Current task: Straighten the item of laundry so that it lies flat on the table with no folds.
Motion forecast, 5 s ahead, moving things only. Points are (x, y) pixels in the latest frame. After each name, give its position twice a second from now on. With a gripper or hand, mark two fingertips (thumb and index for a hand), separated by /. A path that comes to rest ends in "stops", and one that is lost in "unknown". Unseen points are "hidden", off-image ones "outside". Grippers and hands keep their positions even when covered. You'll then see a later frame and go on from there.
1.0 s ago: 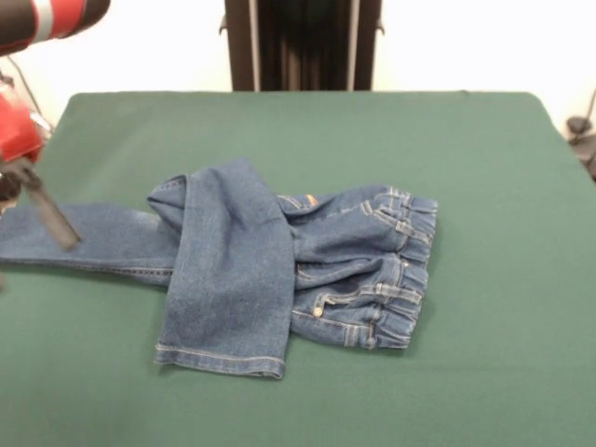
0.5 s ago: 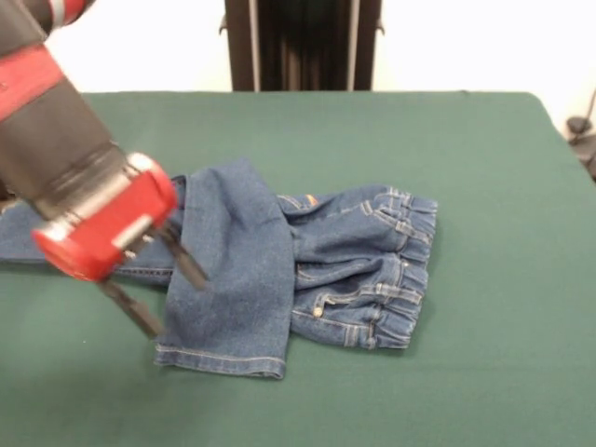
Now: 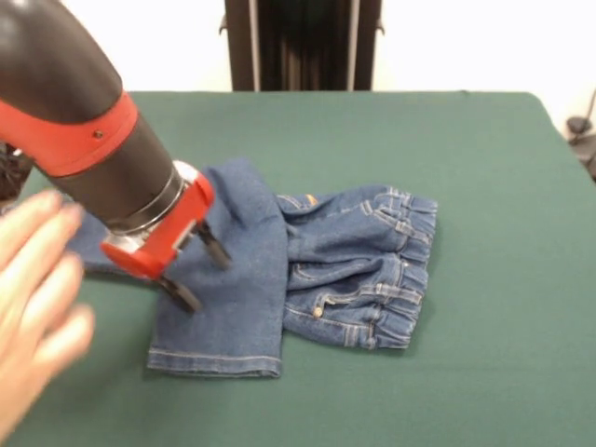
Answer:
human hand: (0, 233)/(54, 196) (4, 156)/(127, 95) (5, 134)/(138, 102) (0, 136)/(106, 91) (0, 99)/(116, 61) (1, 57)/(134, 39) (0, 39)/(126, 17) (0, 32)/(126, 11) (1, 46)/(134, 22) (6, 93)/(155, 63) outside
gripper: (223, 266)/(200, 299) (169, 275)/(138, 304) (134, 318)/(91, 337) (86, 309)/(38, 324) (101, 289)/(50, 300) (95, 278)/(43, 286) (78, 264)/(25, 269) (79, 266)/(24, 270) (91, 275)/(35, 281) (184, 330)/(135, 347) (211, 346)/(167, 363)

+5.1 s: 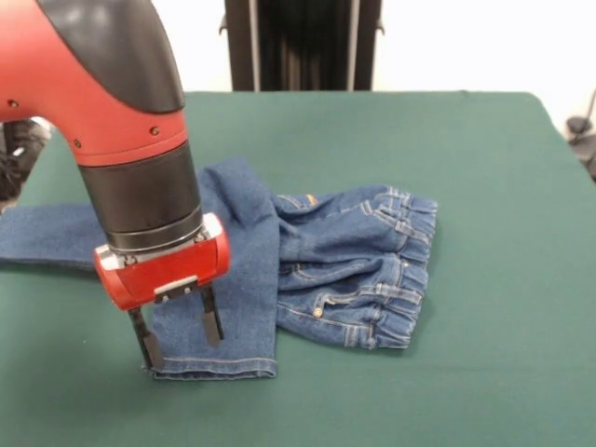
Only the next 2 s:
gripper: (211, 346)/(166, 363) (193, 341)/(150, 357) (176, 341)/(133, 355) (174, 342)/(131, 356) (166, 341)/(124, 354)

